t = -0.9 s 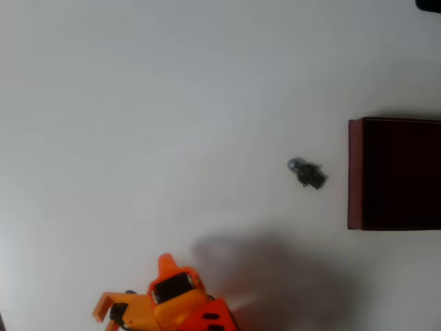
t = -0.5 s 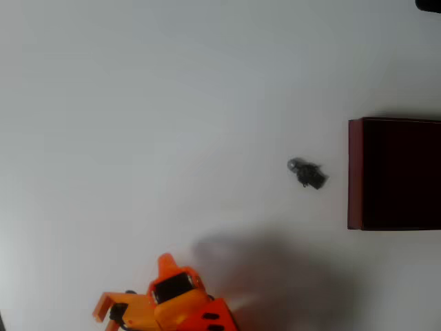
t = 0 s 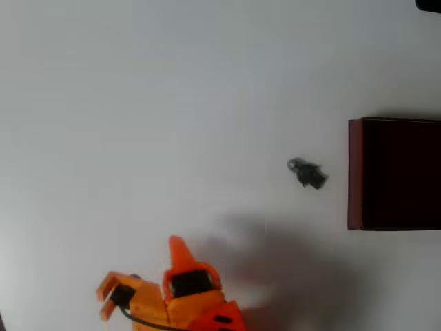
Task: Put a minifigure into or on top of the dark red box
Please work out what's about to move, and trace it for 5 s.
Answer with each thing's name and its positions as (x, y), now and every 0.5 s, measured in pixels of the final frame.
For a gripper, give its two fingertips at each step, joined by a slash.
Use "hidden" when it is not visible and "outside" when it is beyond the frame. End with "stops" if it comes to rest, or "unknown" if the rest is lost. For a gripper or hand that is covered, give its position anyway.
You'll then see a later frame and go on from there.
gripper: (179, 248)/(178, 238) (268, 215)/(287, 191) (304, 205)/(322, 182) (303, 194)/(319, 173) (312, 190)/(327, 170) (310, 195)/(323, 178) (308, 196)/(320, 179) (306, 198)/(316, 184) (306, 198)/(311, 191) (314, 193)/(318, 187) (415, 208)/(423, 203)

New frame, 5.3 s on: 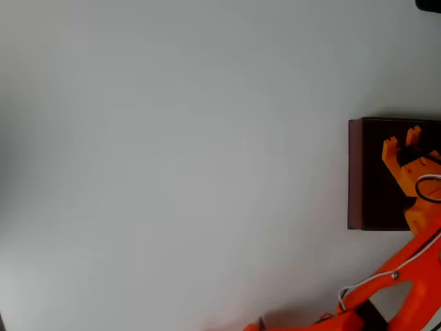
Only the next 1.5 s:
gripper: (408, 214)/(423, 205) (328, 184)/(340, 169) (177, 245)/(177, 245) (162, 261)/(162, 261)

